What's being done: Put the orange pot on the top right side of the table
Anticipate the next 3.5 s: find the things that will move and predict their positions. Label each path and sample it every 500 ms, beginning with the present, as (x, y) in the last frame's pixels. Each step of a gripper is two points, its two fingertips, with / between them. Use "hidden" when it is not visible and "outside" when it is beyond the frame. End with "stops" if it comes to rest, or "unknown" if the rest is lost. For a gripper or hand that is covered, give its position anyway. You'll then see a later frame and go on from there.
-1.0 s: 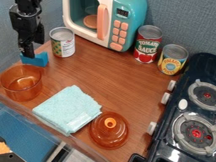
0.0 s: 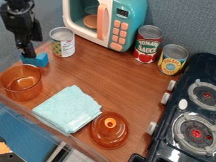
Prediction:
translucent orange pot: (21, 83) (21, 83) (21, 83) (21, 83) (24, 78) (28, 71) (49, 63) (88, 54)
black robot gripper: (31, 58)/(34, 51) (15, 75)/(21, 61) (10, 93)/(18, 76) (19, 99)/(24, 83) (22, 95)/(26, 83) (25, 89)/(27, 81) (44, 80)/(46, 75) (80, 71)/(81, 67)

